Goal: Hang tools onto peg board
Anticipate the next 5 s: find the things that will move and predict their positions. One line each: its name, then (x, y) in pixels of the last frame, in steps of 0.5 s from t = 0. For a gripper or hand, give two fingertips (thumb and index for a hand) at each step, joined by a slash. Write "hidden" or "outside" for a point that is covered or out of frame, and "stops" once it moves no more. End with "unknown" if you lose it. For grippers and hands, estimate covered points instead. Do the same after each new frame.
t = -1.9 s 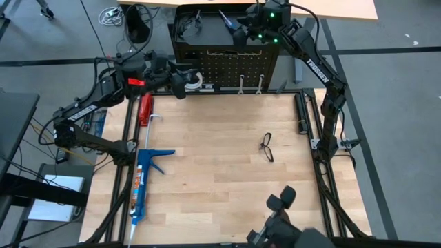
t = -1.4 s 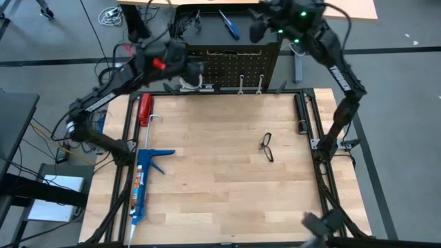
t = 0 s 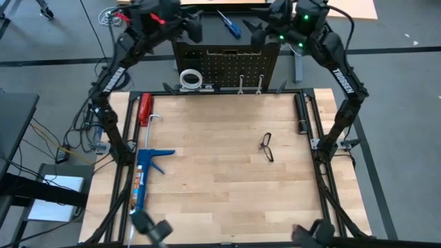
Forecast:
hand on the right: outside outside (258, 245)/(272, 210) (247, 222)/(271, 187) (251, 217)/(271, 190) (259, 216)/(273, 190) (264, 216)/(275, 191) (264, 220)/(271, 194) (265, 223)/(272, 196) (267, 220)/(276, 194) (267, 223)/(273, 197)
robot's left gripper: (196, 7)/(204, 12) (183, 3)/(191, 8) (185, 7)/(193, 12) (190, 13)/(197, 18) (193, 18)/(200, 24) stops
robot's right gripper: (243, 19)/(251, 10) (220, 21)/(228, 10) (231, 1)/outside (229, 6)/outside (227, 20)/(234, 15) (231, 24)/(236, 20) (233, 27)/(237, 22) (231, 28)/(235, 24) (231, 31)/(235, 26) (234, 21)/(238, 15) (233, 31)/(237, 27)

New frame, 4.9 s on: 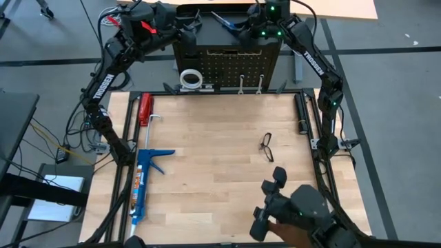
blue-handled screwdriver: (227, 24) (229, 23) (227, 23) (224, 24) (222, 25) (220, 27) (218, 29) (216, 30) (215, 32) (215, 37) (214, 36)
hand on the right: (266, 224)/(272, 198) (270, 218)/(278, 192) (271, 216)/(277, 193) (270, 221)/(276, 194) (270, 221)/(275, 196) (264, 221)/(271, 197) (256, 223)/(268, 199) (249, 224)/(264, 200) (262, 233)/(263, 208) (265, 236)/(256, 213) (256, 245)/(256, 211)
robot's left gripper: (193, 19)/(201, 24) (195, 20)/(202, 26) (195, 20)/(202, 26) (195, 20)/(202, 25) (195, 20)/(202, 25) (192, 18)/(199, 24) (188, 16)/(196, 22) (188, 19)/(196, 26) (188, 20)/(196, 27) (188, 20)/(196, 27) (184, 24)/(192, 30)
robot's right gripper: (231, 31)/(235, 26) (236, 31)/(239, 27) (238, 29)/(239, 27) (236, 28)/(237, 26) (235, 31)/(237, 28) (234, 30)/(234, 29) (234, 22)/(236, 19) (229, 29)/(231, 26) (227, 37)/(228, 34) (227, 37)/(227, 36) (231, 19)/(232, 17)

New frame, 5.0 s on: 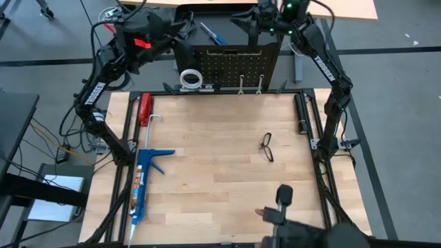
hand on the right: (256, 245)/(256, 211) (256, 247)/(249, 230) outside outside outside outside outside (227, 247)/(218, 228) outside outside outside
robot's left gripper: (184, 24)/(192, 30) (190, 29)/(199, 33) (174, 18)/(184, 24) (172, 19)/(182, 25) (172, 25)/(182, 31) (175, 27)/(185, 32) (172, 24)/(182, 29) (172, 24)/(181, 29) (174, 26)/(184, 31) (180, 19)/(188, 24) (183, 20)/(190, 26)
robot's right gripper: (231, 19)/(232, 17) (224, 35)/(225, 32) (223, 40)/(226, 38) (226, 39)/(229, 37) (213, 38)/(214, 35) (221, 40)/(223, 38) (213, 42)/(215, 40) (202, 48)/(203, 47) (214, 26)/(214, 23) (235, 27)/(235, 25) (236, 51)/(237, 48)

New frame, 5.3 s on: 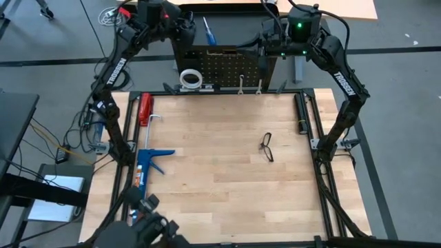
black-framed safety glasses: (185, 25) (185, 25) (185, 23) (187, 24) (189, 46) (192, 68) (197, 98) (194, 119) (194, 129) (200, 134) (204, 138)
robot's left gripper: (184, 21)/(191, 26) (183, 23)/(189, 28) (190, 30)/(190, 30) (192, 22)/(192, 23) (193, 14)/(194, 14) (185, 75)/(185, 76) (196, 112)/(197, 112) (196, 130)/(196, 130) (190, 130)/(190, 130) (194, 143)/(196, 144) (194, 144)/(201, 148)
robot's right gripper: (236, 51)/(236, 48) (236, 50)/(236, 47) (236, 48)/(237, 46) (236, 48)/(237, 46) (244, 33)/(245, 32) (256, 15)/(257, 14) (261, 8)/(262, 7) (253, 17)/(254, 16) (251, 20)/(251, 19) stops

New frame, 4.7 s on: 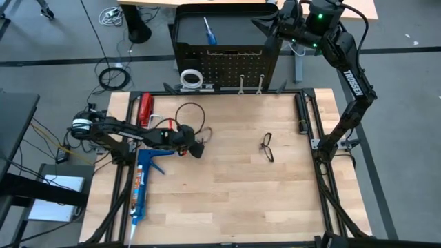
robot's left gripper: (194, 143)/(199, 146) (195, 146)/(202, 150) (193, 140)/(198, 145) (201, 138)/(201, 147) (201, 135)/(199, 143) (206, 132)/(205, 137) (207, 138)/(207, 139) (201, 136)/(201, 136) (204, 139)/(207, 143) (200, 140)/(206, 146) (201, 144)/(202, 145)
robot's right gripper: (251, 20)/(251, 20) (251, 21)/(251, 21) (250, 24)/(251, 23) (242, 33)/(242, 32) stops

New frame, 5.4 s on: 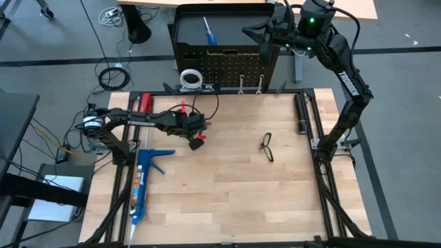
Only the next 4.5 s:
black-framed safety glasses: (194, 125) (189, 122) (188, 121) (187, 120) (184, 121) (184, 123) (184, 123) (184, 123) (184, 123) (185, 130)
robot's left gripper: (193, 131)/(193, 131) (185, 118)/(185, 118) (191, 127)/(194, 131) (187, 121)/(194, 130) (177, 124)/(184, 129) (176, 119)/(181, 123) (179, 117)/(179, 118) (174, 114)/(174, 114) (176, 117)/(176, 117) (180, 122)/(180, 122)
robot's right gripper: (242, 30)/(242, 29) (242, 29)/(242, 29) (241, 27)/(241, 26) (240, 35)/(240, 34) (215, 80)/(215, 80) (210, 115)/(210, 115) (208, 127)/(208, 126) (191, 138)/(191, 137) (191, 135)/(191, 134) (191, 128)/(191, 128)

